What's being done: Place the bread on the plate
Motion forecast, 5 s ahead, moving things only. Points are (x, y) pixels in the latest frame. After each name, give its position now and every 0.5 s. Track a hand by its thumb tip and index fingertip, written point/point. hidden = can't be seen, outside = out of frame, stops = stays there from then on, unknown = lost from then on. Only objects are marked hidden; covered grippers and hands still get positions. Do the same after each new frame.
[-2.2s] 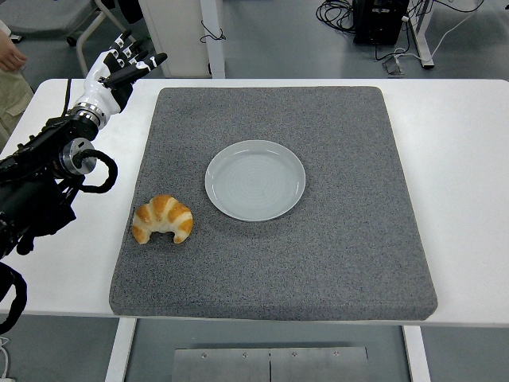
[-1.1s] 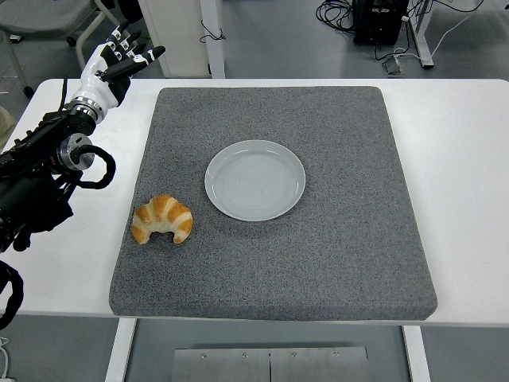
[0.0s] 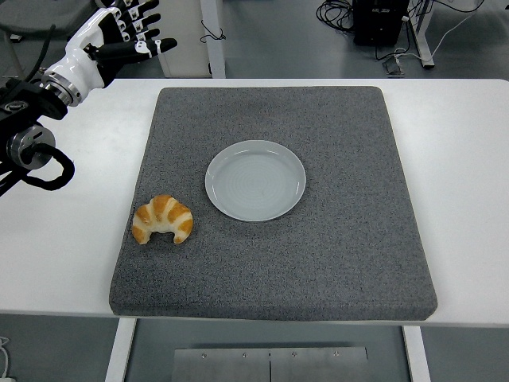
croissant: (162, 219) (162, 219) (162, 219) (162, 219) (162, 219) (162, 219) (162, 219) (162, 219) (161, 215) (153, 166) (144, 104)
white and black robot hand: (177, 43)/(150, 0) (179, 104)/(170, 20) (168, 165)/(178, 82) (157, 210)/(180, 131) (157, 235)/(182, 161) (168, 237)/(190, 166) (174, 236)/(193, 167) (174, 236)/(197, 171) (173, 230)/(190, 193) (166, 182)/(181, 153) (157, 120)/(173, 90)

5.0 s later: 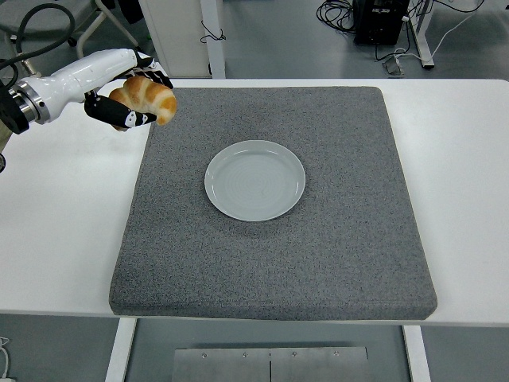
croissant: (143, 101) (168, 71) (212, 69) (259, 99) (275, 126) (269, 156) (265, 176) (259, 180) (255, 177) stops
white and black robot hand: (157, 118)/(173, 88) (181, 89)/(200, 58) (225, 88)/(245, 58) (269, 117)/(289, 91) (284, 143)/(305, 119) (277, 171)/(297, 149) (273, 190)/(292, 170) (266, 195)/(285, 175) (261, 198)/(290, 151) (258, 172)/(289, 100) (254, 107)/(263, 39)

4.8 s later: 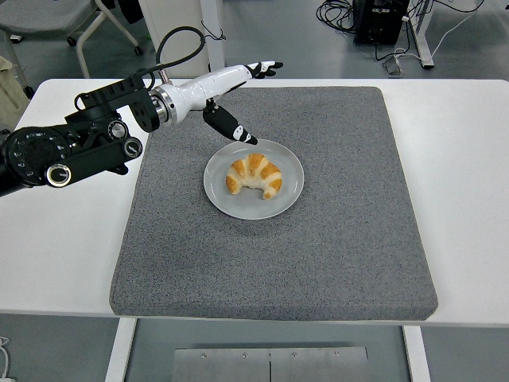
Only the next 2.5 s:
white and black robot hand: (257, 142)/(283, 64) (250, 59)/(236, 6) (232, 0)/(203, 0) (219, 18)/(182, 0) (202, 24)/(168, 6) (191, 19)/(157, 3)
human hand on the right: outside (1, 49)/(10, 61) (62, 31)/(72, 38) (64, 47)/(71, 59) (130, 39)/(137, 46) (82, 77)/(93, 82)
human hand on the left: outside outside outside outside (34, 95)/(29, 108) (29, 84)/(24, 95)

